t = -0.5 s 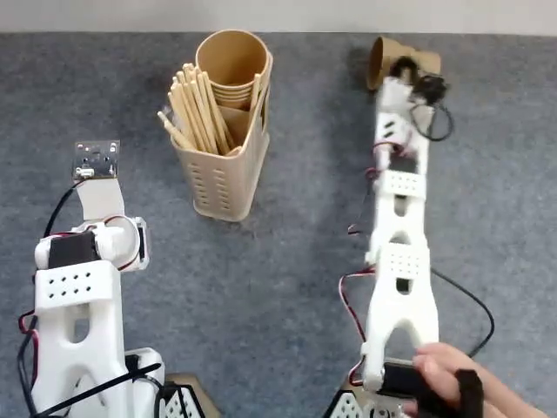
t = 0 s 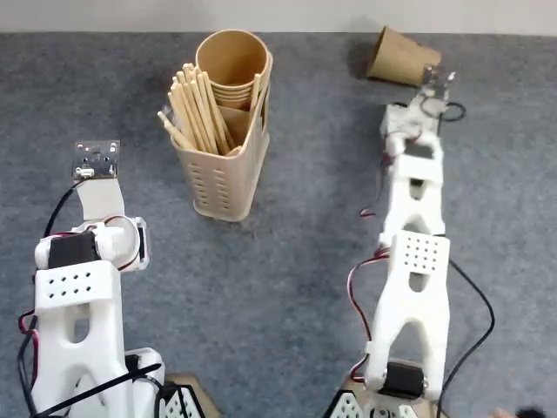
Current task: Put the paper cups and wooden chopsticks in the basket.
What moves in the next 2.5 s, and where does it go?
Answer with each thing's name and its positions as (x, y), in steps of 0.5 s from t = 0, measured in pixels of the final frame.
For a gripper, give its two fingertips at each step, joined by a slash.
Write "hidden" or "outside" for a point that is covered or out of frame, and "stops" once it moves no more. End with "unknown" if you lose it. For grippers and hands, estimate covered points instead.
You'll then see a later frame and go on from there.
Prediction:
left gripper: (129, 264)/(138, 263) (132, 252)/(142, 251) (143, 267)/(152, 268) (156, 290)/(165, 292) (156, 311)/(164, 313) (153, 327)/(162, 330)
right gripper: (398, 117)/(406, 118) (430, 120)/(439, 123) (418, 194)/(428, 196) (396, 285)/(405, 287) (396, 305)/(404, 308) (399, 307)/(408, 310)

